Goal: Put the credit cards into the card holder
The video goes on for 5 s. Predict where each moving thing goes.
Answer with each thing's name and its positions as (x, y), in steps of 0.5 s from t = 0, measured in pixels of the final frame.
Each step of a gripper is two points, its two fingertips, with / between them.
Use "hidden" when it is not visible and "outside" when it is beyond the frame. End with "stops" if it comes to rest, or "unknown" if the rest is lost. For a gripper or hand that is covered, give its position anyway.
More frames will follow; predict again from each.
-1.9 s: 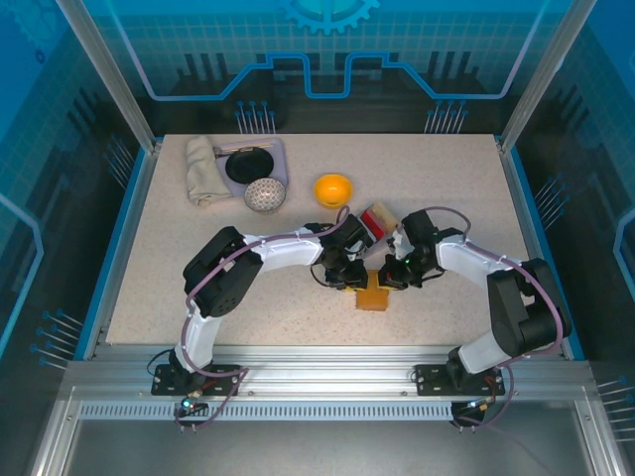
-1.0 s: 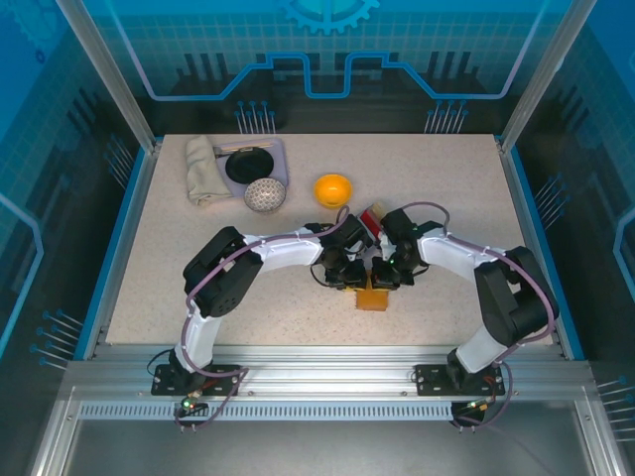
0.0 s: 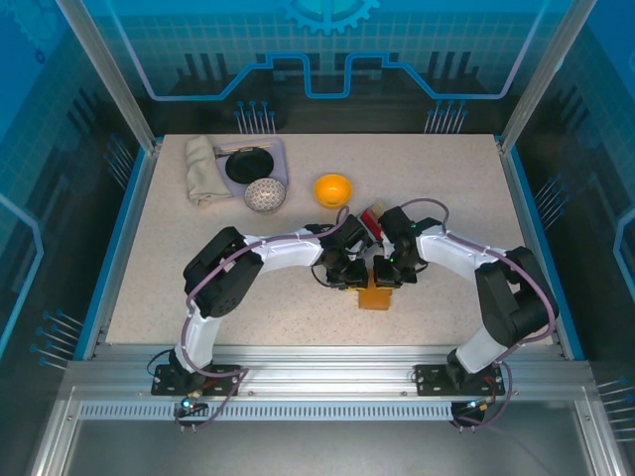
robot's left gripper: (358, 289)/(363, 289) (358, 290)/(363, 289) (358, 290)/(363, 289) (358, 289)/(361, 288) (344, 285)/(357, 283) (314, 257)/(331, 253) (329, 275)/(345, 271) (330, 275)/(345, 270) (331, 275)/(345, 271) (348, 284)/(356, 281) (350, 285)/(356, 283)
robot's right gripper: (380, 286)/(380, 286) (379, 286)/(379, 286) (379, 289)/(379, 289) (379, 287)/(379, 287) (371, 273)/(388, 276) (398, 257)/(414, 262) (376, 281)/(389, 280) (378, 284)/(387, 283) (384, 280)/(385, 280) (374, 280)/(374, 280) (372, 281)/(372, 281)

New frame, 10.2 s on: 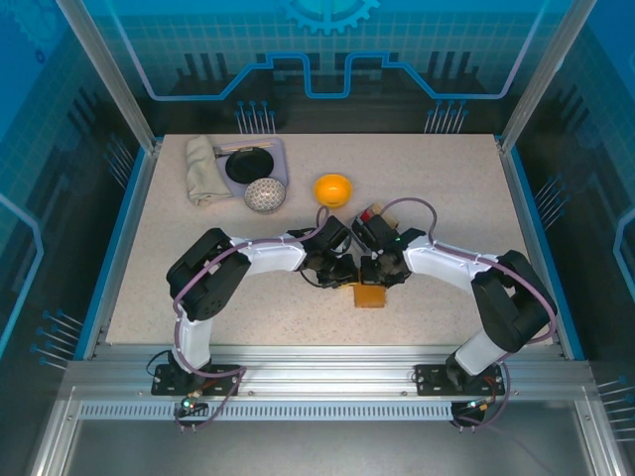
brown leather card holder: (369, 287) (369, 287) (369, 287) (369, 292) (368, 292) (365, 296) (365, 296) (368, 302) (371, 308) stops
robot's left gripper: (351, 284)/(355, 283) (351, 284)/(355, 283) (351, 284)/(355, 283) (351, 284)/(355, 283) (350, 285)/(354, 284) (348, 287)/(352, 286) (347, 288)/(351, 287) (345, 289)/(350, 287) (333, 271)/(341, 268) (223, 221)/(257, 209) (199, 228)/(232, 223)
robot's right gripper: (372, 280)/(372, 280) (371, 280)/(371, 280) (372, 282)/(372, 282) (372, 289)/(372, 289) (370, 288)/(370, 288) (368, 293)/(368, 293) (368, 293)/(368, 293) (366, 295)/(368, 296) (367, 279)/(387, 279) (437, 235)/(467, 239) (411, 231)/(443, 226)

